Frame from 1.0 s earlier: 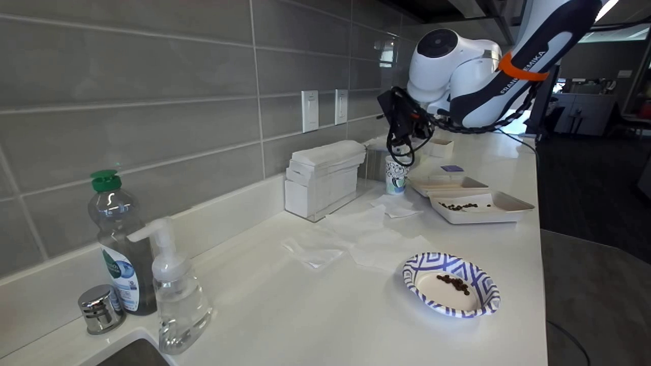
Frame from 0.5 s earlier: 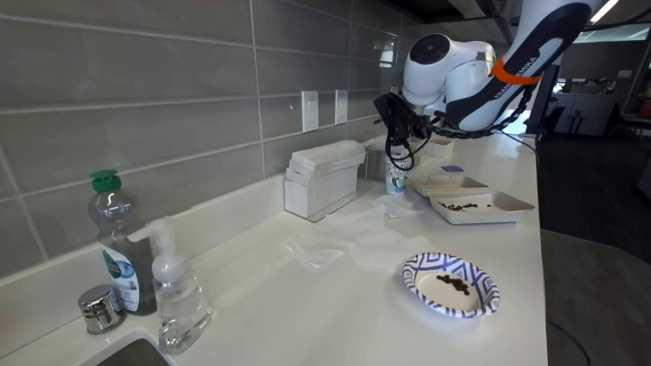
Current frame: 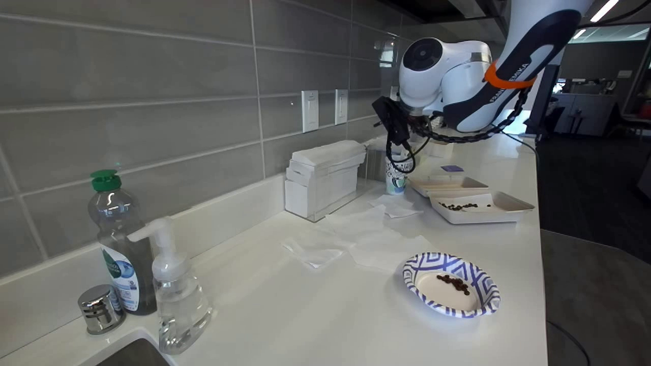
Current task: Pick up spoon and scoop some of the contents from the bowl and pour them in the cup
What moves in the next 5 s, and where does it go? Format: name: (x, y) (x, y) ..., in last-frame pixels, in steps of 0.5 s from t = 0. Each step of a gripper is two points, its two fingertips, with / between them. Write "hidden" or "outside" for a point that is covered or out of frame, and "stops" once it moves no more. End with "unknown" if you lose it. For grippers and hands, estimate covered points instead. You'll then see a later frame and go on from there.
metal spoon: hidden hidden hidden (408, 151) (398, 158) (390, 167) (394, 181) (395, 194) (389, 199) (382, 204) (373, 210)
gripper: (415, 131)/(413, 129) (415, 127)/(414, 125) (424, 136)/(423, 134) (431, 132)/(430, 130) (411, 139)/(410, 137) (394, 168)/(392, 166) (390, 208)/(386, 206) (401, 188)/(398, 186) (389, 190)/(386, 188) (387, 200)/(384, 198) (376, 212)/(373, 211)

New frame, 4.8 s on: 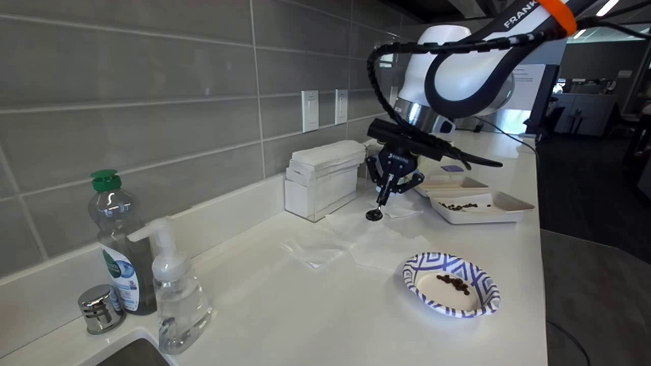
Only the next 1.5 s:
metal spoon: (378, 206) (365, 215) (351, 224) (350, 227)
gripper: (383, 206)/(380, 205) (365, 220)/(362, 219) (354, 227)/(351, 225) (364, 214)/(343, 206)

